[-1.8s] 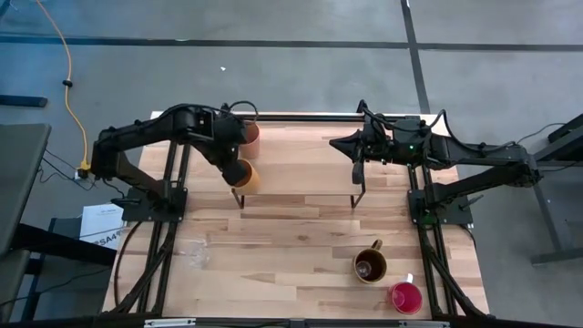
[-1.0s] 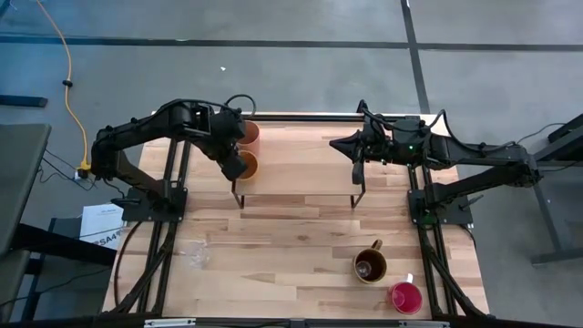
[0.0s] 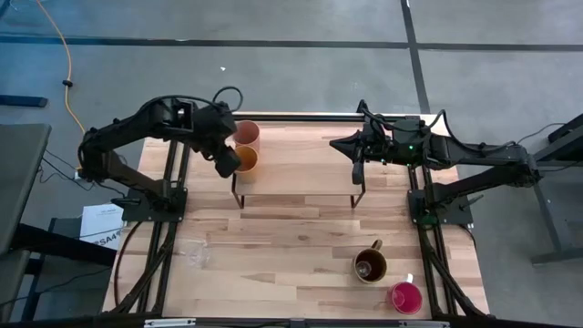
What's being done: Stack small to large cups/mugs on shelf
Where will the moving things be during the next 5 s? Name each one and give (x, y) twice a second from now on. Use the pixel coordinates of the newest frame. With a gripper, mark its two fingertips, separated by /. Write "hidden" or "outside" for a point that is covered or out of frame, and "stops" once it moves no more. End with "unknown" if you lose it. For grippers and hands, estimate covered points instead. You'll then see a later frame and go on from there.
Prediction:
clear glass mug: hidden hidden hidden hidden hidden (385, 149) (385, 149) (385, 149) (385, 149) (367, 139) (345, 126)
robot's left gripper: (229, 152)/(234, 159) (237, 109)/(240, 117) (232, 121)/(232, 122) (217, 130)/(216, 132) (217, 117)/(217, 119) (221, 126)/(220, 128) stops
robot's right gripper: (329, 143)/(329, 143) (330, 129)/(330, 129) (331, 126)/(331, 126) (335, 118)/(335, 118) (382, 130)/(397, 128) (387, 134)/(403, 134) (386, 139)/(401, 138) (386, 143)/(398, 141) (391, 145)/(394, 144) (397, 140)/(397, 140) (381, 110)/(381, 110)

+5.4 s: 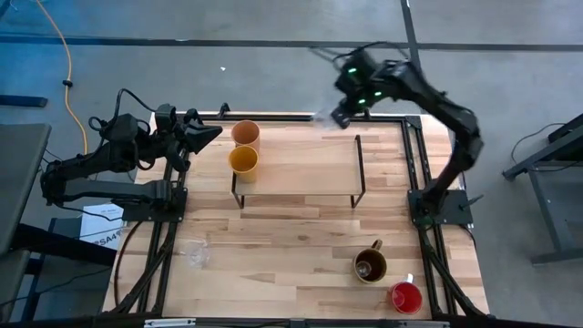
clear glass mug: (328, 116) (315, 146) (314, 147) (322, 158) (353, 159) (343, 159) (343, 157) (343, 157) (343, 157) (331, 159) (320, 161)
robot's right gripper: (335, 114)/(335, 114) (323, 138)/(323, 138) (323, 140)/(323, 140) (331, 147)/(331, 147) (364, 152)/(364, 152) (353, 151)/(353, 151) (351, 150)/(352, 149) (349, 140)/(356, 136) (374, 140)/(374, 140) (353, 155)/(353, 155) (332, 150)/(332, 150)

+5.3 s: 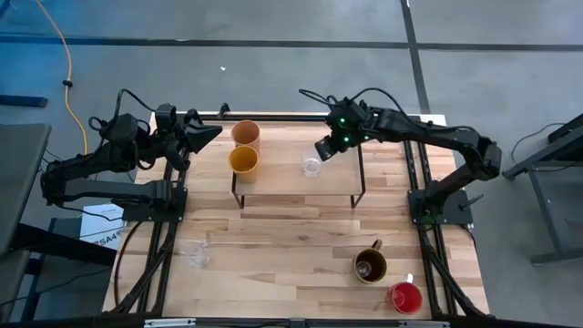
clear glass mug: (313, 162) (313, 162) (313, 162) (313, 161) (302, 154) (286, 143) (277, 147) stops
robot's right gripper: (319, 148)/(319, 148) (317, 146)/(318, 145) (316, 151)/(320, 145) (315, 153)/(319, 147) (306, 136)/(306, 136) (290, 132)/(290, 132) (281, 135)/(281, 135) stops

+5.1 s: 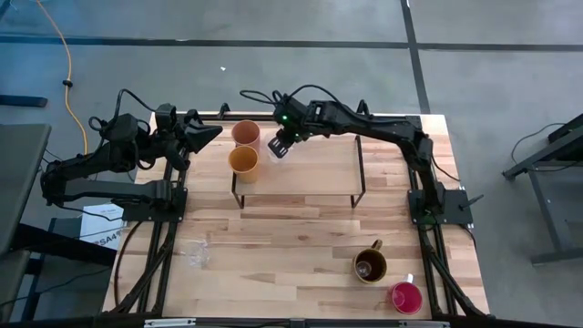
clear glass mug: (276, 148) (281, 143) (328, 142) (344, 145) (342, 145) (328, 144) (318, 144) stops
robot's right gripper: (279, 137)/(282, 133) (285, 132)/(286, 132) (331, 134)/(331, 134) (356, 135)/(356, 135) (328, 138)/(328, 138) (325, 134)/(325, 134) (320, 135)/(320, 135) (323, 134)/(323, 134) (323, 134)/(323, 134) (321, 136)/(325, 132) (337, 133)/(343, 126)

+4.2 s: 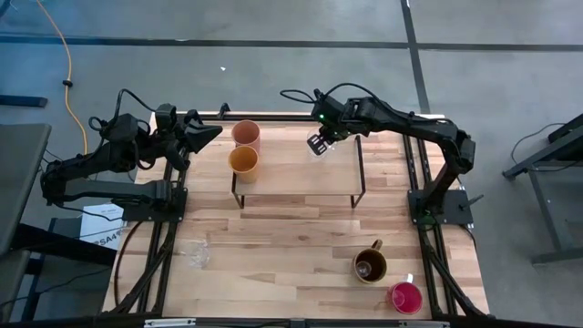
robot's right gripper: (323, 135)/(323, 134) (322, 128)/(328, 123) (346, 171)/(348, 164) (387, 247)/(391, 240) (378, 254)/(384, 248) (384, 247)/(391, 241) (389, 254)/(391, 245) (386, 243)/(380, 236) (385, 245)/(379, 238) (382, 252)/(376, 246) (380, 250)/(379, 249)

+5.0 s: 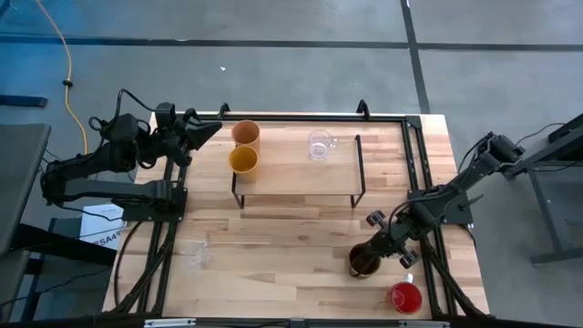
olive-brown mug: (364, 260) (351, 259) (321, 206) (292, 160) (279, 145) (279, 143) stops
robot's left gripper: (222, 124)/(222, 124) (222, 124)/(222, 124) (222, 124)/(222, 124) (222, 125)/(222, 125) (222, 125)/(222, 125) (222, 125)/(222, 125) (222, 125)/(222, 125) (222, 125)/(222, 125) (221, 125)/(221, 125) (222, 132)/(222, 132) (222, 138)/(222, 138)
robot's right gripper: (380, 250)/(379, 249) (373, 255)/(372, 253) (341, 218)/(340, 216) (306, 165)/(306, 163) (298, 152)/(298, 150) (299, 149)/(300, 147) (300, 151)/(302, 146) (301, 151)/(304, 144) (332, 160)/(334, 152) (348, 172)/(348, 163) (341, 169)/(341, 160)

